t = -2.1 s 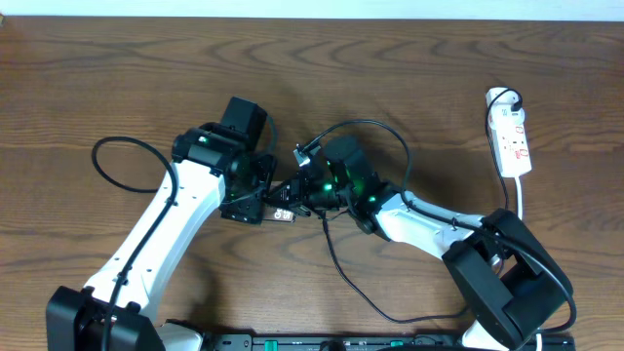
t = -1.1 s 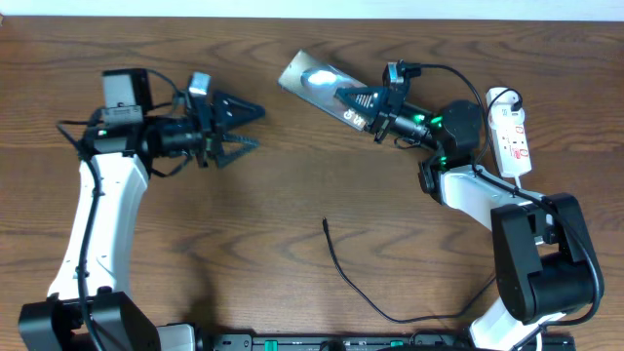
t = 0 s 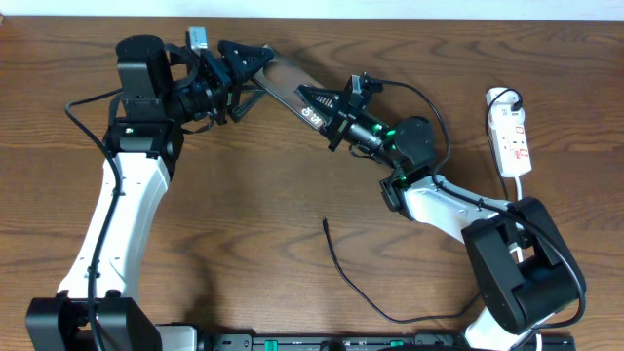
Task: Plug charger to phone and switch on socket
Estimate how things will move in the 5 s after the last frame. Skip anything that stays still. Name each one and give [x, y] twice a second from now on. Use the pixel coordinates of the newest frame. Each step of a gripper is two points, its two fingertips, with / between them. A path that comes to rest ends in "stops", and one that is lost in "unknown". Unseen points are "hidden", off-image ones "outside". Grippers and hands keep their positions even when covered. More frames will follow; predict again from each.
Galaxy smartphone: [292, 87] [281, 92] [276, 93] [272, 94] [271, 94] [271, 100] [251, 107] [231, 120] [226, 125] [221, 127] [215, 130]
robot's left gripper: [262, 83]/[270, 53] [257, 77]/[266, 48] [259, 72]/[265, 55] [260, 65]/[262, 62] [260, 65]/[260, 64] [260, 69]/[261, 68] [232, 77]/[233, 76] [229, 88]/[229, 88] [214, 82]/[214, 82] [207, 79]/[207, 78] [206, 99]/[206, 99]
robot's right gripper: [300, 90]/[299, 91] [286, 96]/[285, 97] [280, 101]/[279, 101] [278, 99]/[278, 100] [277, 100]/[277, 100] [279, 89]/[263, 125] [298, 92]/[289, 126] [298, 121]/[302, 147] [299, 129]/[306, 150] [309, 139]/[341, 163] [318, 191]/[363, 199]

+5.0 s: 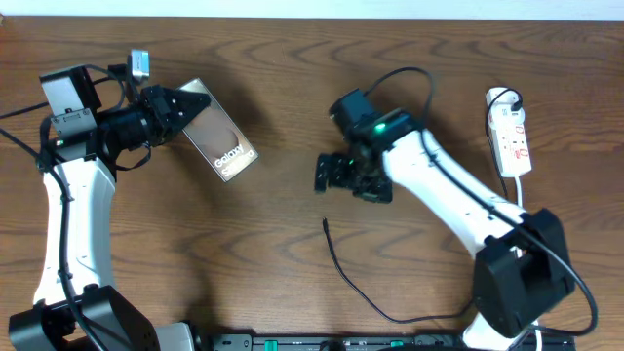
black charger cable: [466, 309] [466, 309] [466, 309] [466, 309] [466, 309] [466, 309] [465, 309] [450, 293] [448, 290] [447, 289] [443, 285]
robot's right gripper: [320, 189]/[365, 197] [319, 218]/[349, 220] [316, 229]/[345, 228] [319, 230]/[343, 229] [319, 232]/[338, 230] [325, 233]/[334, 232] [326, 235]/[326, 235] [274, 257]/[274, 257] [269, 260]/[269, 260] [271, 254]/[271, 254] [285, 210]/[285, 210]

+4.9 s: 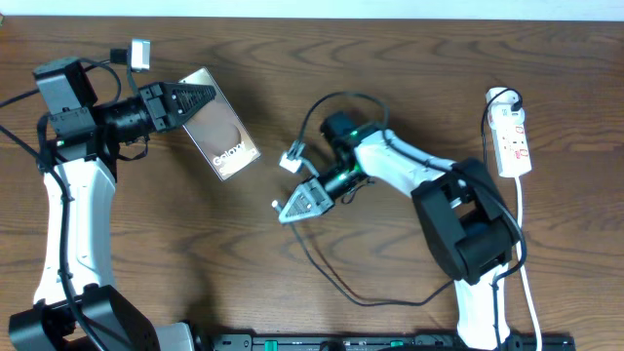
Galaxy smartphone: [216, 124] [217, 120] [221, 120] [226, 122] stops
black charger cable: [445, 287] [437, 281] [431, 273] [427, 270] [422, 266] stops
robot's left gripper: [212, 91]/[212, 91] [212, 87]/[212, 87] [220, 88]/[220, 89] [227, 93]/[227, 93] stops
robot's right gripper: [282, 218]/[282, 218] [282, 203]/[282, 203] [274, 189]/[274, 189] [260, 190]/[260, 190] [258, 187]/[258, 187] [254, 188]/[254, 188] [254, 186]/[254, 186] [252, 184]/[252, 184] stops

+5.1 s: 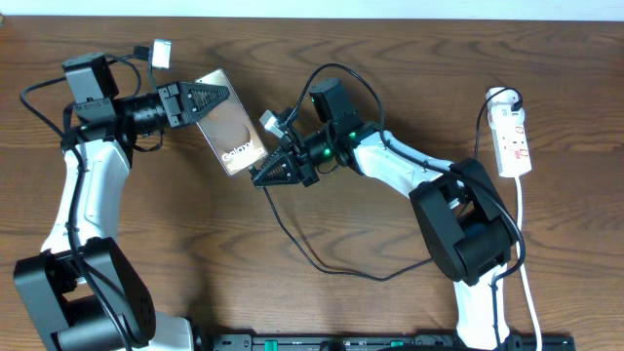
Galaxy smartphone: [229, 122] [228, 121] [225, 118] [223, 117] [222, 116] [222, 115] [221, 114] [221, 114] [217, 115] [218, 121] [219, 127]
robot's left gripper: [226, 91]/[226, 91] [223, 90]/[223, 90] [221, 89]/[222, 89] [221, 89]/[222, 89] [221, 88]/[221, 88] [220, 87]/[220, 87] [220, 87]/[220, 87] [220, 87]/[220, 87] [215, 87]/[215, 87] [213, 88]/[213, 88] [217, 92]/[217, 92]
robot's right gripper: [255, 180]/[255, 180] [252, 176]/[252, 176] [248, 172]/[248, 172] [247, 171]/[247, 171] [246, 168]/[246, 168] [244, 166]/[244, 166] [244, 166]/[244, 166] [244, 165]/[244, 165] [243, 165]/[243, 165] [242, 164]/[242, 161] [239, 162]/[241, 141]

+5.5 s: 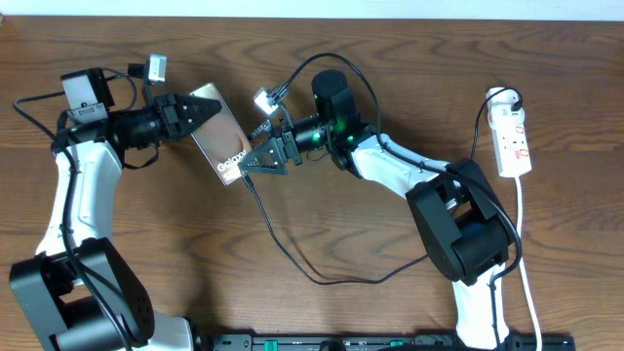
Galaxy smartphone: [220, 134] [218, 146] [216, 159] [215, 165] [218, 161] [220, 168] [222, 173] [225, 176] [227, 180] stops
black charger cable: [415, 262] [415, 263] [415, 264] [415, 266] [417, 268] [419, 270] [420, 273] [422, 275] stops
robot's left gripper: [218, 106]/[218, 105] [219, 131]/[219, 130] [216, 142]/[217, 141] [212, 138]/[213, 137] [214, 138]/[215, 137] [212, 150]/[213, 149] [214, 159]/[215, 158] [223, 162]/[224, 161] [221, 166]/[222, 165] stops
robot's right gripper: [241, 164]/[241, 148] [244, 151]/[256, 150] [276, 149]/[302, 161] [334, 126]/[374, 137] [365, 145]/[412, 156] [362, 150]/[409, 157] stops

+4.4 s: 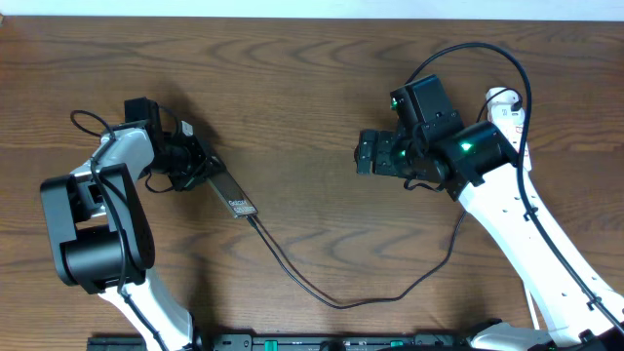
Galaxy smartphone: [228, 183] [228, 183] [229, 184] [232, 185] [235, 185] [237, 185] [237, 185] [242, 183] stops
robot's left gripper: [221, 170]/[222, 169] [221, 170]/[222, 169] [220, 173]/[223, 169] [219, 173]/[224, 168] [218, 174]/[225, 166] [218, 174]/[225, 166] [218, 174]/[225, 166] [217, 175]/[226, 166] [215, 178]/[227, 165] [208, 184]/[232, 161] [180, 114]/[223, 107]
robot's right gripper: [359, 153]/[406, 159] [359, 154]/[406, 159] [359, 153]/[406, 159] [359, 154]/[406, 160] [359, 153]/[406, 160] [359, 153]/[407, 159] [358, 153]/[407, 159] [358, 153]/[407, 159] [358, 153]/[407, 159] [360, 153]/[410, 159] [369, 145]/[420, 153]

